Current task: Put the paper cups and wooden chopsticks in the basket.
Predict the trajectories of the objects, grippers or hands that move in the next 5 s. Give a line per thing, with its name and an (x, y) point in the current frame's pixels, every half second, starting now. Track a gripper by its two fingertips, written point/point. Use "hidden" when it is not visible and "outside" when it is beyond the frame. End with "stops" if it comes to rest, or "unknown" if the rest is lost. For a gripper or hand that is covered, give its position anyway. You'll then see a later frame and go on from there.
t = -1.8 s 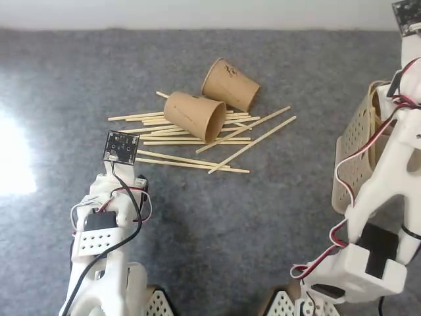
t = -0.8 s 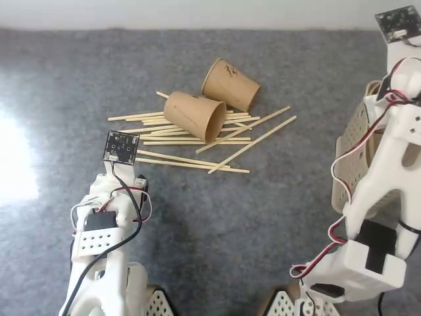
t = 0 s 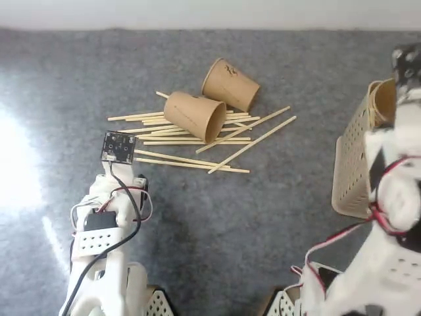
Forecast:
brown paper cup: (195, 117) (195, 117) (195, 117) (201, 109) (230, 109) (247, 108) (248, 110) (248, 110) (249, 110) (248, 106) (238, 98)
brown paper cup: (230, 85) (230, 85) (230, 85) (233, 82) (276, 61) (320, 46) (292, 51) (256, 64) (242, 71) (243, 68) (239, 64)
wooden chopstick: (243, 130) (243, 130) (243, 130) (243, 129) (249, 135) (253, 140) stops
wooden chopstick: (162, 114) (162, 114) (162, 114) (163, 109) (165, 105) stops
left gripper: (128, 174)/(141, 174) (155, 148)/(182, 151) (180, 122)/(216, 130) (191, 110)/(220, 124) (201, 113)/(216, 123) (200, 105)/(210, 111) (194, 100)/(235, 103) (202, 107)/(246, 111) (215, 113)/(254, 118) (227, 113)/(252, 120) (228, 107)/(245, 114)
right gripper: (403, 122)/(420, 124) (355, 161)/(370, 160) (317, 191)/(330, 189) stops

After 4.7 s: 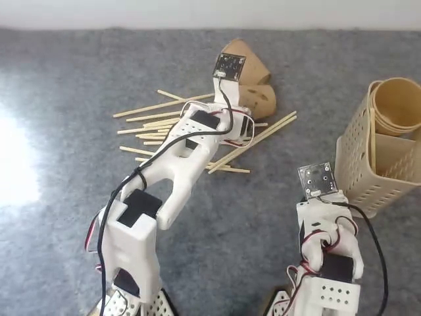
brown paper cup: (247, 103) (232, 94) (217, 84) (209, 86) (205, 96) (201, 105) (196, 112) (194, 115) (194, 115) (188, 112) (177, 107)
brown paper cup: (243, 65) (237, 63) (230, 60) (227, 59) stops
beige perforated basket: (380, 151) (380, 151) (380, 151) (380, 151) (380, 151) (380, 151) (380, 151) (380, 151) (379, 151) (366, 157) (346, 166)
stack of brown paper cups: (396, 109) (396, 109) (396, 109) (396, 109) (396, 109) (396, 109) (396, 109) (396, 109) (396, 110) (375, 117) (340, 128)
left gripper: (230, 112)/(249, 119) (227, 104)/(242, 111) (224, 97)/(235, 103) (222, 99)/(232, 105) (221, 107)/(232, 115) (217, 115)/(229, 123) (212, 123)/(224, 132) (210, 126)/(222, 135) (210, 126)/(222, 135) (205, 123)/(217, 132) (196, 118)/(207, 127)
right gripper: (316, 191)/(328, 188) (316, 191)/(328, 188) (316, 191)/(328, 188) (326, 185)/(339, 183) (342, 176)/(357, 174) (359, 156)/(377, 156) (375, 129)/(399, 132) (380, 124)/(406, 127) (378, 132)/(393, 135) (363, 143)/(373, 144) (339, 156)/(349, 153)

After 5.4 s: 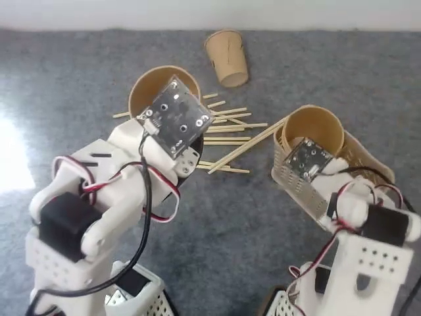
brown paper cup: (168, 103) (175, 86) (223, 71) (264, 75) (298, 92) (333, 109) (333, 112) (332, 116) (332, 125) stops
beige perforated basket: (330, 174) (337, 170) stops
stack of brown paper cups: (312, 137) (332, 129) stops
left gripper: (189, 115)/(200, 122) (195, 99)/(207, 109) (242, 85)/(255, 91) (280, 89)/(291, 95) (312, 106)/(321, 113) (344, 122)/(351, 131) (347, 127)/(354, 137) (344, 123)/(360, 147) (307, 113)/(334, 150) (138, 128)/(176, 136) (84, 162)/(122, 160)
right gripper: (320, 166)/(329, 161) (334, 157)/(349, 149) (362, 155)/(388, 149) outside outside outside outside outside outside (352, 179)/(400, 147) (309, 143)/(356, 109)

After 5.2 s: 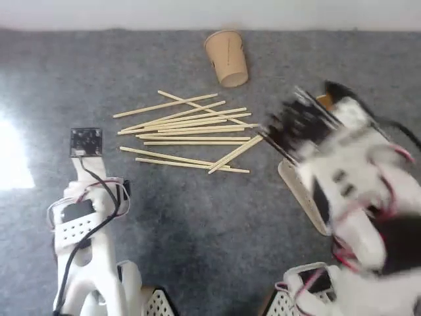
wooden chopstick: (253, 145) (253, 145) (253, 145) (252, 145) (252, 146) (251, 146) (249, 148) (240, 157) (232, 166) stops
wooden chopstick: (253, 140) (253, 140) (253, 140) (253, 140) (252, 142) (251, 144) (250, 146) (244, 153) (239, 159) stops
wooden chopstick: (198, 143) (198, 143) (198, 143) (198, 143) (198, 144) (197, 149) (194, 155) stops
left gripper: (92, 180)/(128, 180) (108, 194)/(139, 196) (116, 191)/(141, 194) stops
right gripper: (280, 118)/(326, 83) (232, 126)/(247, 93) (229, 145)/(234, 115) (237, 149)/(241, 122) (242, 152)/(246, 126) (240, 153)/(242, 133) (235, 155)/(236, 140) (225, 162)/(225, 144) (216, 170)/(213, 147) (217, 174)/(214, 148) (220, 174)/(218, 154)

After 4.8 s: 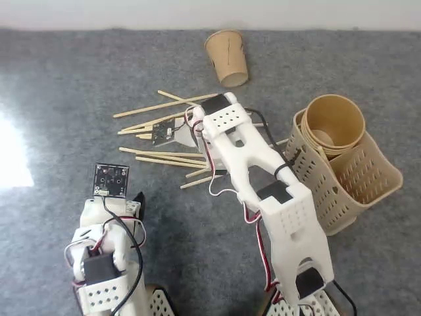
wooden chopstick: (233, 169) (235, 167) (231, 159) (226, 151) (222, 142) hidden hidden hidden (346, 118) (345, 124) (347, 143)
wooden chopstick: (237, 158) (237, 163) (233, 155) (228, 147) (223, 138) hidden hidden hidden (356, 133) (356, 137) (358, 149)
wooden chopstick: (174, 159) (174, 158) (182, 149) (190, 140) (197, 132) (201, 151) (201, 155) stops
wooden chopstick: (165, 105) (165, 105) (165, 102) (164, 99) stops
right gripper: (218, 174)/(215, 149) (223, 172)/(222, 162) (223, 163)/(222, 153) (222, 153)/(222, 144) (222, 143)/(222, 134) (223, 121)/(226, 113) (258, 121)/(263, 114) (301, 126)/(309, 121) (343, 131)/(354, 128) (349, 137)/(360, 135) (350, 153)/(362, 150)

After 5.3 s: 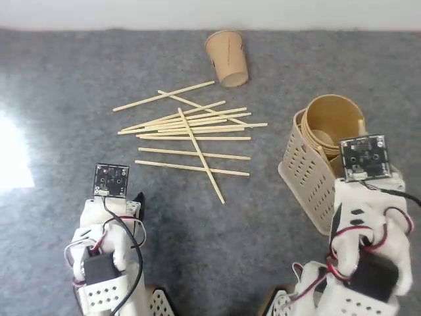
brown paper cup: (332, 126) (332, 126) (312, 134) (264, 158) (239, 176) (245, 163) (262, 136) (281, 102) (297, 70) (304, 61) (304, 60)
beige perforated basket: (338, 170) (338, 170) (327, 171) (299, 166) (284, 153) (288, 144) (297, 133) (307, 117) (315, 103) (317, 100) (317, 100)
stack of brown paper cups: (331, 130) (331, 130) (312, 136) (268, 154) (246, 164) (251, 154) (265, 132) (280, 103) (295, 75) (301, 67) (301, 66)
wooden chopstick: (352, 166) (343, 173) (321, 180) (286, 187) (270, 191) (277, 179) (293, 155) (310, 132) (315, 108) (319, 99) (319, 99)
wooden chopstick: (361, 162) (348, 171) (325, 180) (290, 190) (273, 191) (280, 178) (295, 154) (311, 130) (317, 108) (322, 98) (322, 98)
wooden chopstick: (334, 176) (334, 176) (320, 181) (298, 189) hidden hidden hidden (310, 132) (315, 110) (318, 101) (318, 101)
left gripper: (116, 190)/(141, 192) (116, 190)/(141, 192) (119, 181)/(146, 184) (128, 156)/(161, 162) (139, 133)/(178, 142) (145, 131)/(180, 137) (128, 159)/(157, 163) stops
right gripper: (355, 169)/(367, 167) (349, 170)/(379, 162) (316, 182)/(349, 168) (266, 201)/(286, 186) (260, 196)/(280, 185) (273, 178)/(292, 166) (293, 153)/(314, 137) (315, 115)/(341, 99) (329, 78)/(359, 60) (334, 67)/(368, 46) (326, 90)/(356, 79)

